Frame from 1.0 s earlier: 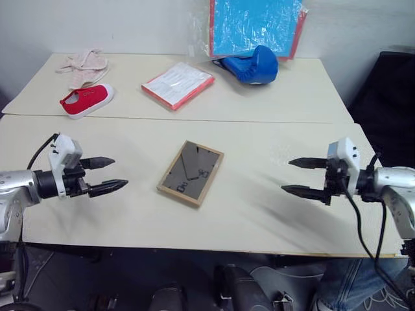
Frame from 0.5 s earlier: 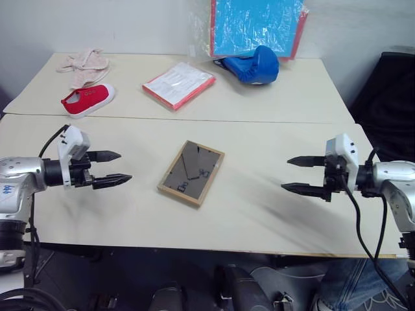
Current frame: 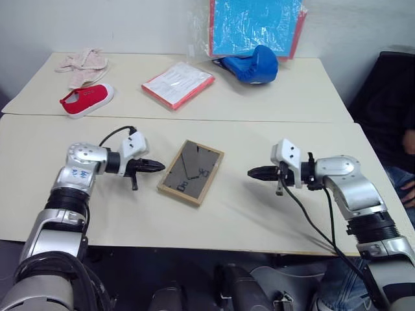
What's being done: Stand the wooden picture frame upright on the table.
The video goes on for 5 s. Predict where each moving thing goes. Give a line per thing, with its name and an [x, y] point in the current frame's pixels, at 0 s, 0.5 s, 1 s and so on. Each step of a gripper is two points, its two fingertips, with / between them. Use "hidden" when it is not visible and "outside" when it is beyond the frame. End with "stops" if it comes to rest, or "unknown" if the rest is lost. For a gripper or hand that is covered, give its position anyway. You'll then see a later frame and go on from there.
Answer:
wooden picture frame: [191, 173] [198, 176] [206, 179] [209, 177] [207, 174] [201, 166] [200, 160] [200, 159] [204, 153] [201, 152] [200, 143]
left gripper: [164, 167]/[165, 168] [172, 175]/[174, 175] [178, 185]/[181, 183] [200, 186]/[206, 182] [201, 189]/[205, 187] [195, 182]/[198, 181] [194, 178]/[197, 176] [193, 177]/[195, 175] [195, 173]/[198, 171] [141, 149]/[152, 165] [133, 140]/[153, 168]
right gripper: [248, 172]/[248, 174] [238, 177]/[238, 179] [235, 184]/[235, 186] [231, 181]/[231, 183] [230, 181]/[230, 183] [222, 166]/[220, 180] [210, 148]/[206, 177] [248, 132]/[248, 164] [211, 133]/[213, 137] [209, 135]/[213, 138] [208, 157]/[205, 164]

